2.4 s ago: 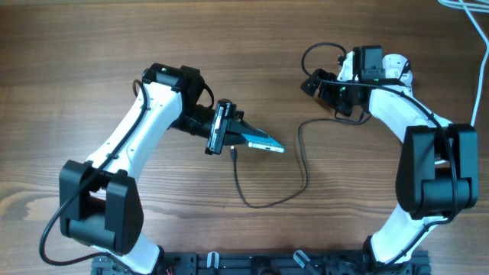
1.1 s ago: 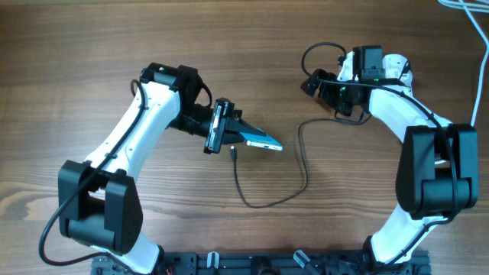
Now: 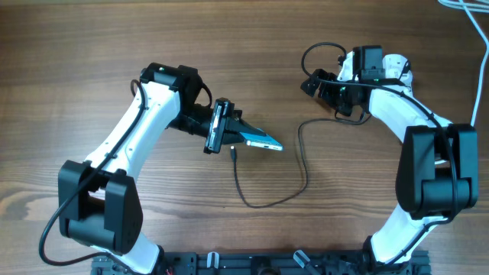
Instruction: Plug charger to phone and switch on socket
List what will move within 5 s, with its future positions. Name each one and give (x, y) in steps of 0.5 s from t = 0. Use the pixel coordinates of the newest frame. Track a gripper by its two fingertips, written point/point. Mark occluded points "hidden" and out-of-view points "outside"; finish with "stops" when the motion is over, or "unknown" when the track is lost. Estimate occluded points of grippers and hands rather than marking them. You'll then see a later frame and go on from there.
blue-screen smartphone: (256, 137) (257, 135) (242, 135) (222, 136) (202, 136) (204, 136) (203, 127) (200, 113) (194, 102) (176, 107) (172, 108)
robot's left gripper: (263, 137)/(263, 136) (263, 136)/(263, 136) (268, 118)/(268, 117) (231, 121)/(231, 121) (201, 131)/(201, 131) (202, 127)/(207, 126) (204, 129)/(204, 129) (206, 120)/(206, 120) (200, 104)/(200, 104) (180, 109)/(180, 109) (179, 109)/(180, 109)
robot's right gripper: (303, 86)/(327, 101) (303, 86)/(327, 101) (303, 86)/(327, 101) (303, 86)/(327, 101) (303, 86)/(327, 101) (303, 86)/(327, 101) (303, 86)/(327, 101) (303, 86)/(327, 101) (303, 87)/(327, 102) (277, 126)/(277, 126) (222, 184)/(223, 184)

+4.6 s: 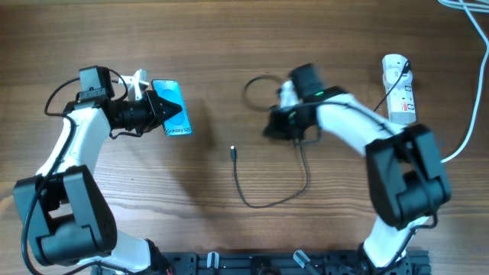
black charger cable: (303, 153) (303, 153) (312, 150) (314, 149) (316, 148) (316, 148) (316, 148) (316, 148) (316, 149) (317, 149) (309, 147)
robot's right gripper: (262, 135)/(263, 135) (221, 190)/(224, 189) (248, 174)/(256, 175) (260, 154)/(275, 156) (266, 137)/(300, 141) (266, 134)/(297, 139) (267, 137)/(292, 141) (260, 144)/(284, 148) (265, 148)/(283, 151) (272, 150)/(275, 150) (269, 149)/(269, 149)

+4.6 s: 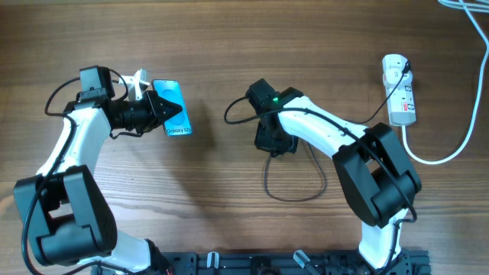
black charger cable: (318, 149) (306, 147) (294, 144) (287, 144) (281, 144) (280, 144) (280, 144) (280, 144) (275, 147) (274, 140) (275, 140)
robot's left gripper: (179, 109)/(180, 109) (179, 109)/(180, 109) (180, 108)/(180, 108) (189, 105)/(189, 105) (189, 105)/(189, 105) (186, 106)/(186, 105) (187, 106)/(187, 106) (185, 104)/(185, 103) stops
robot's right gripper: (273, 150)/(274, 150) (259, 148)/(260, 148) (207, 169)/(208, 169) (184, 171)/(184, 170) (185, 161)/(185, 161) (188, 157)/(188, 157) (187, 157)/(187, 156) (193, 161)/(193, 161) (180, 169)/(180, 169) (182, 153)/(182, 152) (181, 154)/(181, 154)

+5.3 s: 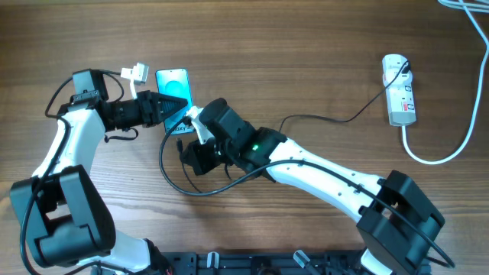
black charger cable: (276, 142) (282, 144) (289, 145) (307, 148) (326, 150) (336, 152) (333, 151) (329, 151) (306, 149) (285, 148) (283, 147)
robot's right gripper: (182, 158)/(182, 158) (184, 155)/(184, 155) (218, 164)/(219, 164) (298, 168)/(299, 168) (297, 171)/(298, 171) (289, 172)/(305, 169) (294, 168)/(297, 167) (276, 167)/(277, 166) (226, 155)/(226, 155) (196, 164)/(196, 163) (194, 155)/(195, 154)

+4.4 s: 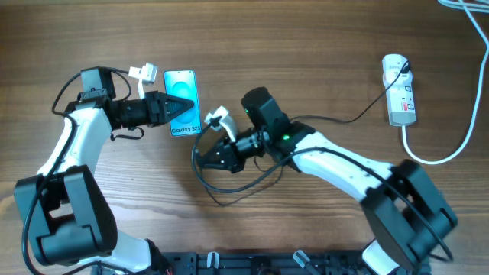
robot's right gripper: (198, 164)/(199, 163) (194, 158)/(194, 157) (194, 151)/(194, 151) (192, 153)/(192, 153) (191, 152)/(191, 152) (191, 153)/(191, 153) (191, 153)/(192, 153) (191, 152)/(191, 152) (191, 151)/(192, 151) (191, 149)/(191, 149) (189, 146)/(190, 146)

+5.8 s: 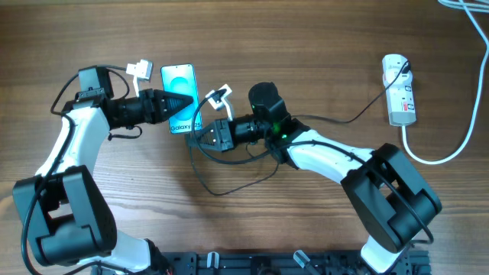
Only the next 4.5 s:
blue-screen smartphone: (181, 99) (183, 102) (190, 105) (198, 106) (201, 106) (206, 108) (217, 112) (229, 115) (234, 115) (236, 115)
black charger cable: (281, 142) (282, 144) (283, 144) (287, 146) (288, 146) (290, 147) (295, 148) (299, 149) stops
robot's left gripper: (191, 100)/(191, 100) (193, 103)/(193, 103) (199, 105)/(199, 105) (211, 108)/(211, 108) (209, 108)/(212, 107) (206, 108)/(213, 108) (201, 108)/(213, 108) stops
robot's right gripper: (190, 141)/(190, 140) (195, 126)/(202, 124) (196, 135)/(203, 131) (200, 132)/(200, 132) (199, 131)/(200, 131) (204, 134)/(204, 134) (217, 137)/(217, 137) (228, 136)/(228, 136) (231, 135)/(232, 135) (233, 135)/(234, 135)

